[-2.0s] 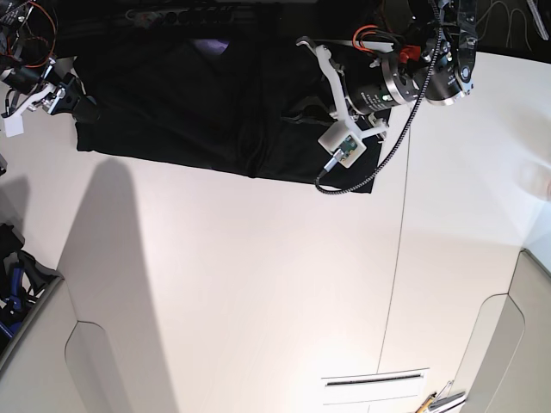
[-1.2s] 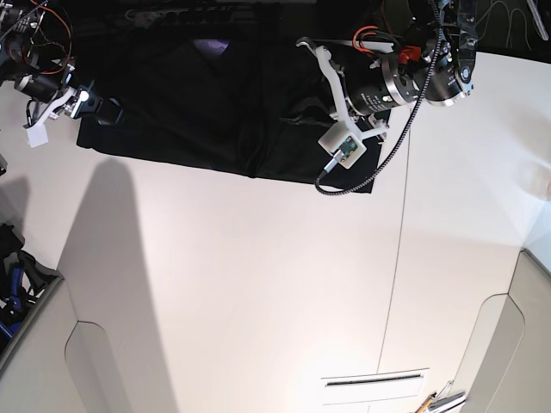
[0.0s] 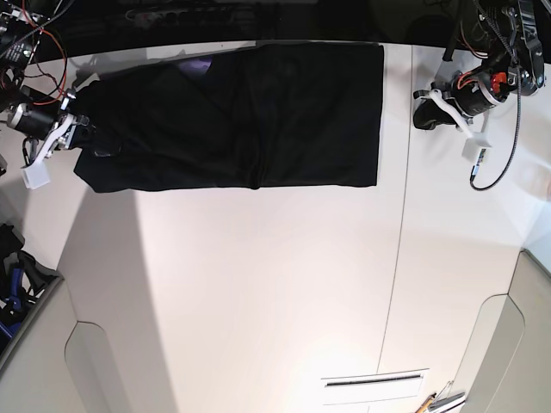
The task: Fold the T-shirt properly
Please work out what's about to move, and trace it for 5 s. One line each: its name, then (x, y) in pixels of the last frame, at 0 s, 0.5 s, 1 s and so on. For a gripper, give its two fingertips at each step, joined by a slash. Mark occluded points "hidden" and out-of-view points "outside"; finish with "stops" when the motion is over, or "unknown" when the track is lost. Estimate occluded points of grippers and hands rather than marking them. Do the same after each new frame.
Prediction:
black T-shirt with sun print: (242, 120) (296, 123) (317, 121) (317, 117) (338, 103) stops
robot's left gripper: (411, 120)/(410, 120) (408, 120)/(408, 120) (408, 120)/(407, 120) (408, 120)/(407, 120) (401, 120)/(400, 120) (402, 120)/(397, 118) (402, 120)/(397, 118) (402, 120)/(397, 118) (402, 120)/(397, 118) (417, 142)/(416, 141) (379, 110)/(379, 109)
robot's right gripper: (113, 155)/(112, 155) (251, 161)/(249, 162) (333, 146)/(330, 147) (344, 137)/(341, 139) (375, 99)/(366, 107) (387, 103)/(378, 112) (411, 105)/(397, 124) (406, 106)/(392, 126) (401, 110)/(383, 134) (329, 199)/(329, 199) (311, 200)/(311, 200)

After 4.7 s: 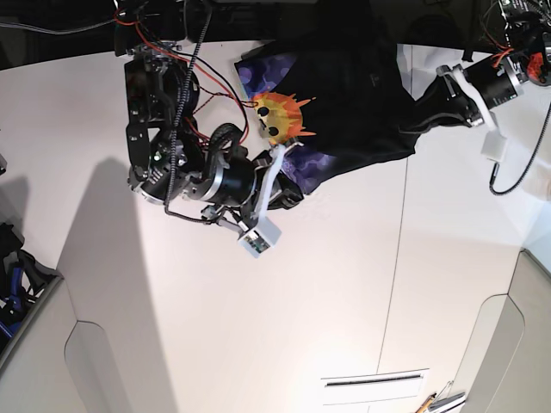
black T-shirt with sun print: (337, 104) (337, 104) (341, 115) (350, 137) stops
robot's left gripper: (403, 128)/(402, 127) (340, 74)/(340, 74) (376, 91)/(375, 90) (395, 173)/(394, 173) (377, 180)/(376, 180) (358, 195)/(357, 195) (383, 247)/(382, 247) (369, 171)/(368, 170) (418, 163)/(417, 162) (479, 187)/(478, 187) (464, 192)/(463, 192)
robot's right gripper: (301, 204)/(301, 204) (325, 189)/(325, 190) (307, 158)/(307, 158) (291, 140)/(291, 140) (330, 139)/(330, 139) (327, 108)/(327, 108) (333, 107)/(333, 107) (343, 131)/(343, 131) (326, 112)/(326, 112) (338, 118)/(338, 118) (359, 159)/(359, 159)

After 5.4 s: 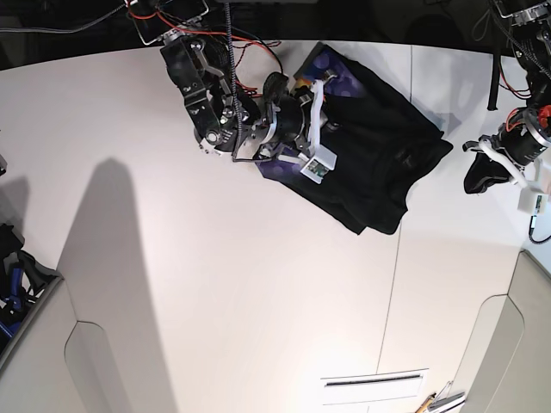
black T-shirt with sun print: (350, 139) (214, 189) (137, 183) (137, 183) (144, 193) (152, 206) (150, 211) (117, 200) (108, 182) (90, 167) (90, 167)
robot's left gripper: (464, 192)/(463, 192) (458, 191)/(458, 191) (458, 192)/(457, 192) (457, 192)/(457, 192) (457, 192)/(456, 192) (451, 191)/(450, 191) (451, 191)/(450, 191) (451, 191)/(450, 191) (451, 191)/(450, 191) (451, 192)/(450, 191) (469, 142)/(468, 141)
robot's right gripper: (333, 128)/(333, 128) (194, 179)/(194, 179) (121, 171)/(121, 171) (144, 210)/(143, 210) (137, 199)/(137, 199) (150, 175)/(150, 175) (163, 189)/(163, 189) (119, 173)/(119, 173) (106, 154)/(106, 154) (66, 234)/(65, 234) (90, 163)/(90, 163)

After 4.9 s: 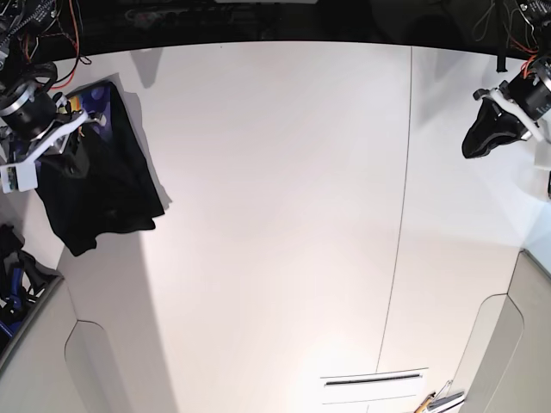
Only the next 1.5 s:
robot's left gripper: (465, 155)/(464, 155) (461, 23)/(460, 23) outside outside
robot's right gripper: (83, 178)/(83, 178) (100, 59)/(100, 59) outside outside

